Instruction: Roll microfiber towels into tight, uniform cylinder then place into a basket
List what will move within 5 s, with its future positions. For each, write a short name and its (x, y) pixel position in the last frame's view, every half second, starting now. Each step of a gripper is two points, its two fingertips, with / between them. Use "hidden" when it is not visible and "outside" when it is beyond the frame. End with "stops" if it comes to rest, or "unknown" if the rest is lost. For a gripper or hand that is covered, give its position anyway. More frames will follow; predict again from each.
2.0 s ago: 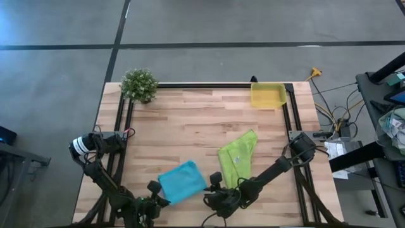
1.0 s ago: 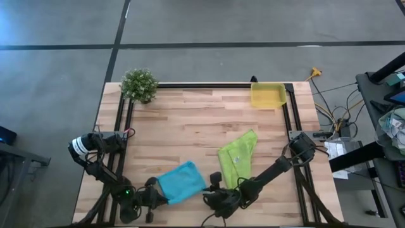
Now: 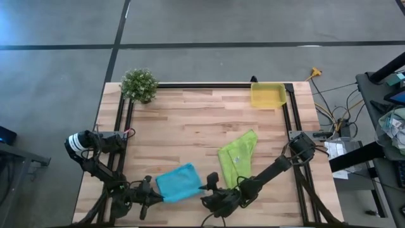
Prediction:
blue microfiber towel: (179, 183) (179, 183) (178, 183) (180, 192) stops
robot's left gripper: (165, 199)/(165, 199) (164, 198)/(164, 198) (163, 201)/(163, 201) (158, 212)/(158, 212) (157, 215)/(157, 215) (157, 222)/(157, 223) (166, 207)/(163, 215) (170, 207)/(166, 218) (171, 207)/(169, 217) (169, 208)/(169, 212) (168, 211)/(168, 211)
robot's right gripper: (200, 196)/(198, 187) (197, 194)/(195, 186) (196, 192)/(196, 191) (198, 207)/(198, 207) (195, 205)/(195, 205) (194, 201)/(194, 201) stops

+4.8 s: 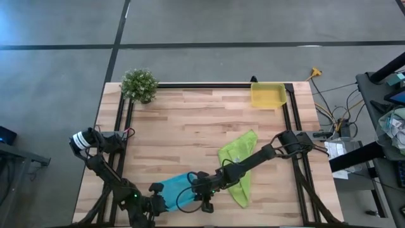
blue microfiber towel: (178, 192) (177, 195) (178, 195) (178, 196) (175, 198) (173, 200) (172, 200) (171, 200) (170, 200) (169, 199) (166, 195)
robot's left gripper: (168, 210)/(168, 210) (167, 214)/(167, 214) (170, 218)/(170, 218) (170, 210)/(170, 210) (166, 215)/(166, 215) (163, 214)/(163, 214) (159, 222)/(159, 222) (156, 222)/(156, 222) (154, 217)/(154, 217) (155, 216)/(152, 222) (154, 206)/(151, 212)
robot's right gripper: (194, 200)/(194, 200) (195, 206)/(193, 201) (194, 213)/(191, 206) (198, 207)/(195, 202) (196, 204)/(194, 201) (195, 205)/(194, 205) (191, 202)/(191, 202) (189, 200)/(189, 200) stops

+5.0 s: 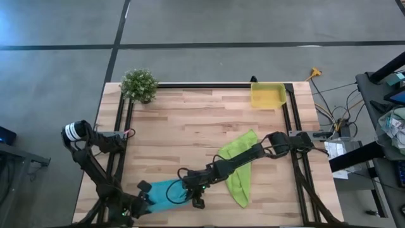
robot's left gripper: (154, 206)/(151, 212) (151, 206)/(148, 213) (156, 211)/(153, 217) (163, 204)/(163, 205) (163, 207)/(163, 207) (163, 199)/(163, 200) stops

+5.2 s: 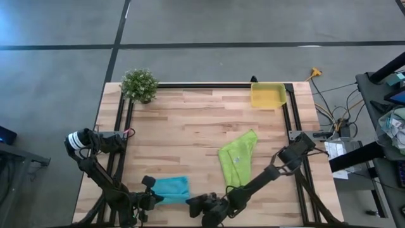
blue microfiber towel: (170, 191) (170, 191) (170, 193) (171, 194) (170, 194) (170, 198) (171, 203) (175, 200) (179, 198) (182, 196) (182, 196)
robot's left gripper: (162, 198)/(162, 198) (162, 198)/(162, 198) (162, 198)/(162, 198) (161, 204)/(161, 205) (158, 207)/(156, 213) (158, 206)/(156, 212) (158, 206)/(155, 212) (161, 203)/(157, 213) (163, 205)/(159, 214) (162, 202)/(159, 207) (163, 200)/(159, 204)
robot's right gripper: (189, 198)/(186, 200) (187, 198)/(184, 199) (186, 201)/(186, 201) (185, 204)/(185, 204) (184, 206)/(184, 206) (183, 210)/(183, 210) (184, 220)/(184, 220) (187, 215)/(187, 215) (194, 203)/(194, 203) stops

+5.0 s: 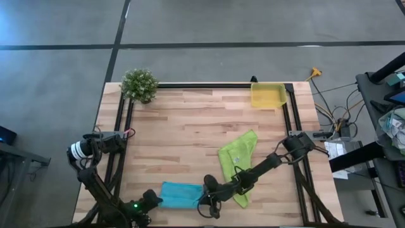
robot's left gripper: (162, 200)/(159, 204) (165, 200)/(162, 203) (163, 202)/(163, 202) (160, 201)/(160, 201) (162, 197)/(162, 198) stops
robot's right gripper: (197, 203)/(197, 203) (197, 203)/(197, 203) (197, 204)/(197, 204) (196, 205)/(196, 205) (200, 201)/(200, 201) (203, 201)/(203, 201) (204, 203)/(204, 202) (210, 201)/(208, 195) (206, 198)/(203, 199) (204, 197)/(201, 199) (201, 194)/(198, 195)

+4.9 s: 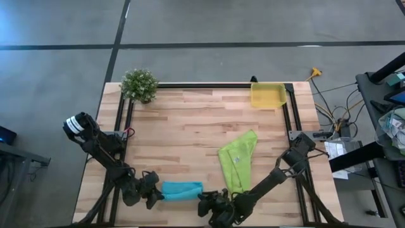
blue microfiber towel: (182, 191) (182, 193) (183, 193) (183, 194) (185, 191) (186, 191) (187, 188) stops
robot's left gripper: (164, 198)/(164, 198) (165, 197)/(165, 198) (165, 198)/(165, 198) (165, 200)/(165, 200) (166, 194)/(166, 194) (168, 193)/(168, 193) (167, 184)/(167, 185) (166, 183)/(166, 186) (168, 176)/(165, 185) (178, 181)/(175, 188) (184, 180)/(180, 190)
robot's right gripper: (201, 193)/(198, 195) (198, 199)/(195, 200) (200, 198)/(200, 198) (201, 195)/(201, 195) (205, 190)/(205, 190) (204, 189)/(204, 189) (206, 189)/(206, 189) stops

